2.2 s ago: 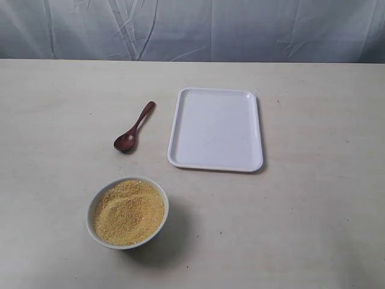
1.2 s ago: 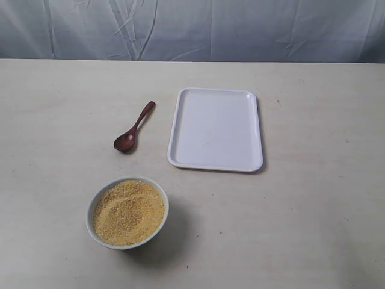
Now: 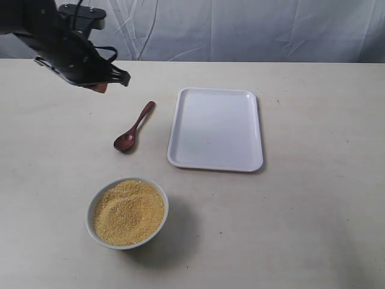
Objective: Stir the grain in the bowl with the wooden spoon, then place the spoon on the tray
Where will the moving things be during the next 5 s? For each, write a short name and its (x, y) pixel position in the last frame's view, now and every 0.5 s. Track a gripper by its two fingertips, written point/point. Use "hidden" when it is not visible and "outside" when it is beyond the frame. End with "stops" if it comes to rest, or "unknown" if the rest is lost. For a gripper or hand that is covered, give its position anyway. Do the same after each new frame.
dark red wooden spoon: (133, 129) (133, 129) (133, 129) (124, 111) (110, 111) (116, 143) (121, 175) (123, 187) (129, 192) (133, 195) (133, 195)
robot's left gripper: (107, 88)/(107, 89) (135, 99)/(147, 102) (136, 117)/(150, 121) (138, 105)/(144, 106) (129, 61)/(136, 61) (126, 124)/(133, 123) (125, 149)/(132, 148) (125, 158)/(132, 156) (125, 167)/(132, 165) (117, 145)/(135, 141) (45, 115)/(53, 114)

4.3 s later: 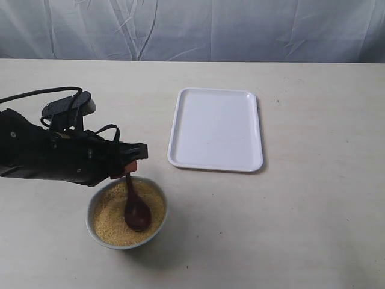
robot's left gripper: (119, 168)/(138, 164) (68, 92)/(76, 92) (32, 128)/(45, 127) (30, 135)/(43, 132) (39, 132)/(51, 128) (63, 151)/(76, 144) (60, 139)/(72, 134) (41, 136)/(47, 134) (57, 132)/(60, 130) (72, 142)/(74, 139) (71, 147)/(82, 137)

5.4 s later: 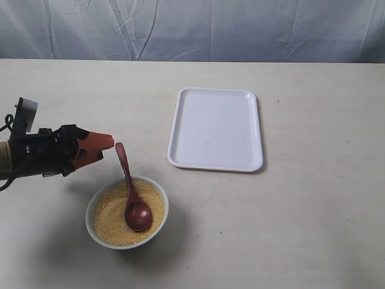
dark red wooden spoon: (133, 195) (133, 195) (133, 195) (128, 180) (122, 165) (108, 157) (88, 155) (93, 165) (103, 179) (106, 184) (109, 184)
robot's left gripper: (102, 153)/(113, 140) (115, 161)/(123, 148) (128, 162)/(134, 152) (131, 151)/(132, 148) (127, 131)/(129, 128) (114, 99)/(115, 97) (86, 111)/(90, 112) (94, 123)/(97, 125) (110, 137)/(113, 138) (111, 130)/(114, 130) (114, 137)/(117, 137)

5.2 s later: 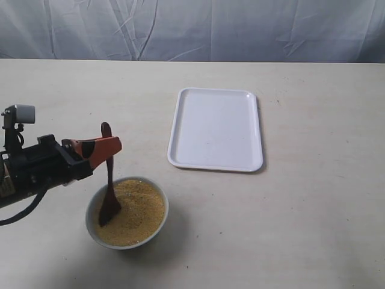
dark red wooden spoon: (109, 184) (112, 170) (112, 182) (113, 186) (112, 176) (121, 158) (140, 124) (171, 89) (230, 109) (223, 131) (218, 129)
robot's left gripper: (117, 142)/(120, 143) (116, 118)/(118, 118) (121, 138)/(124, 138) (122, 143)/(124, 143) (122, 129)/(125, 129) (135, 115)/(138, 117) (138, 100)/(140, 102) (183, 36)/(187, 34) (232, 72)/(236, 70) (223, 98)/(232, 93) (209, 88)/(221, 84)

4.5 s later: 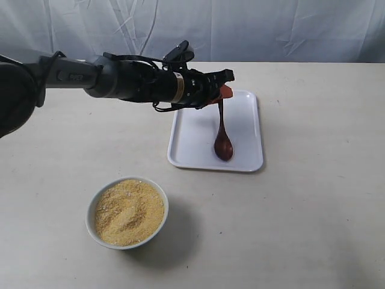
robot's left gripper: (223, 98)/(232, 93) (209, 88)/(221, 84) (200, 91)/(220, 91) (219, 67)/(219, 67) (138, 11)/(138, 11) outside (5, 142)/(5, 142) outside outside outside outside

